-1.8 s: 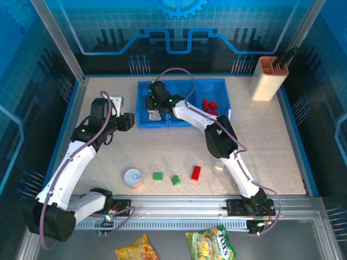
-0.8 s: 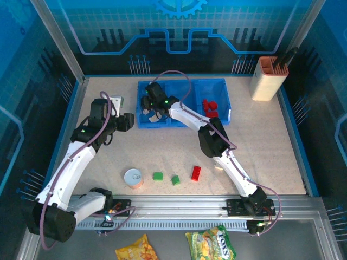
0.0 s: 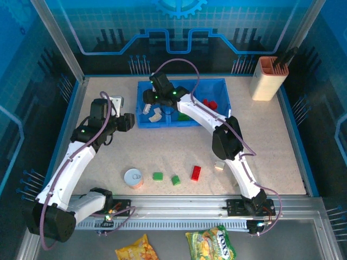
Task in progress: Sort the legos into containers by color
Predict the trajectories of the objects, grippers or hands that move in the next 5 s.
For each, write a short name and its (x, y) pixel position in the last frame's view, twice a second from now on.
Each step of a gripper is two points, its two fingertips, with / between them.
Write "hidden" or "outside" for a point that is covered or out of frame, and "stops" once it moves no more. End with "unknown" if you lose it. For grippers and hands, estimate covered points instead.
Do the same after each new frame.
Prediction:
robot's right gripper: (146, 98)/(153, 98) (155, 122)/(160, 118) (168, 144)/(168, 136) (176, 166)/(172, 158) (181, 181)/(176, 170) (180, 187)/(175, 175) (179, 187)/(175, 178) (179, 186)/(176, 180) (179, 183)/(177, 177) (174, 166)/(176, 160) (177, 140)/(183, 137)

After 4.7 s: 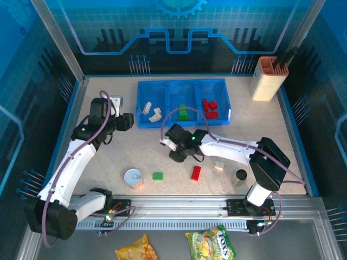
robot's left gripper: (118, 117)/(130, 117) (118, 117)/(130, 117) (119, 117)/(131, 117) (119, 117)/(131, 117) (119, 117)/(131, 117) (119, 117)/(131, 117) (119, 117)/(131, 117) (120, 118)/(132, 118) (127, 126)/(138, 125) (140, 143)/(152, 143) (146, 163)/(159, 163)
robot's right gripper: (174, 156)/(177, 151) (183, 130)/(188, 129) (181, 110)/(187, 109) (179, 101)/(184, 101) (181, 102)/(186, 102) (179, 100)/(184, 100) (178, 100)/(185, 100) (176, 97)/(184, 96) (183, 115)/(192, 114) (190, 132)/(198, 131) (191, 134)/(200, 133)

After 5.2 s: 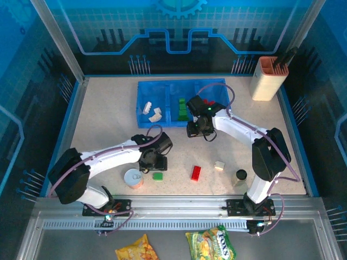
green lego brick: (158, 176) (158, 176) (159, 175) (160, 174) (171, 162) hidden (189, 115) stops
robot's left gripper: (148, 168)/(162, 168) (152, 175)/(165, 175) (153, 175)/(163, 176) (154, 175)/(163, 175) (165, 163)/(174, 164) (178, 139)/(187, 140) (184, 117)/(193, 117) (186, 111)/(193, 110) (186, 112)/(194, 109) (185, 112)/(194, 109) (180, 110)/(189, 108)
robot's right gripper: (191, 134)/(200, 133) (191, 135)/(199, 134) (190, 136)/(198, 135) (191, 137)/(199, 136) (200, 143)/(209, 142) (213, 141)/(222, 140) (216, 140)/(225, 140) (217, 141)/(227, 141) (218, 141)/(228, 141) (215, 142)/(224, 142) (202, 149)/(211, 148)

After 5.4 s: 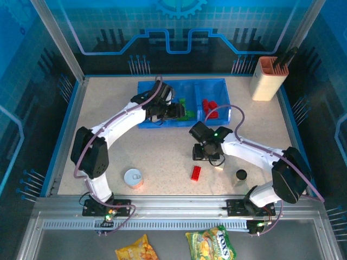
red lego brick: (196, 173) (196, 173) (196, 173) (196, 173) (196, 173) (196, 173) (195, 173) (200, 159) (205, 142) (210, 125) (212, 108)
robot's left gripper: (173, 116)/(182, 114) (169, 118)/(178, 117) (168, 119)/(178, 118) (169, 119)/(178, 117) (168, 120)/(178, 118) (168, 120)/(178, 118) (168, 120)/(178, 118) (166, 122)/(175, 120) (160, 128)/(170, 127) (156, 132)/(166, 131) (155, 132)/(165, 131)
robot's right gripper: (197, 157)/(207, 157) (191, 167)/(200, 168) (191, 166)/(201, 167) (192, 168)/(201, 169) (193, 168)/(201, 169) (192, 169)/(202, 170) (194, 169)/(199, 169) (195, 164)/(200, 164) (200, 147)/(205, 146) (208, 121)/(213, 121) (209, 104)/(214, 103)

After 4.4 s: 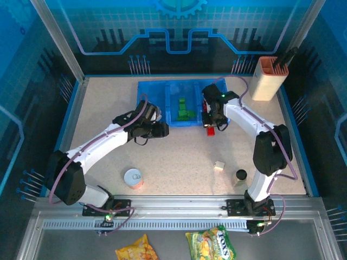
red lego brick: (210, 129) (212, 111) (213, 95) (212, 93) (212, 97) (214, 97) hidden hidden (214, 97) stops
robot's right gripper: (207, 126)/(212, 125) (210, 106)/(215, 106) (210, 92)/(215, 91) (213, 87)/(217, 86) (213, 93)/(218, 91) (212, 95)/(220, 92) (212, 102)/(220, 100) (213, 124)/(222, 123) (212, 151)/(222, 148) (208, 164)/(220, 161) (210, 170)/(221, 167)

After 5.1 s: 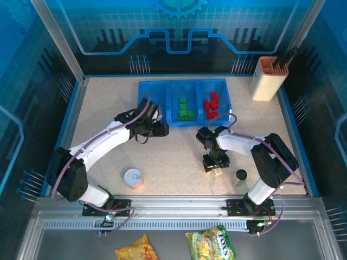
square white lego brick: (217, 171) (214, 172) (199, 162) (181, 150) (166, 136) (156, 121) (150, 118) stops
robot's left gripper: (156, 131)/(166, 131) (156, 132)/(166, 131) (150, 130)/(159, 129) (130, 131)/(139, 127) (119, 131)/(129, 128) (120, 132)/(129, 129) (119, 132)/(129, 129) (119, 132)/(129, 129) (118, 132)/(132, 127) (116, 128)/(132, 120) (105, 130)/(123, 123)
robot's right gripper: (210, 171)/(221, 169) (211, 172)/(217, 170) (201, 164)/(207, 162) (179, 151)/(185, 148) (160, 136)/(165, 133) (149, 118)/(154, 117) (148, 116)/(153, 116) (146, 116)/(154, 117) (151, 106)/(164, 104) (190, 112)/(210, 108) (234, 120)/(254, 121)

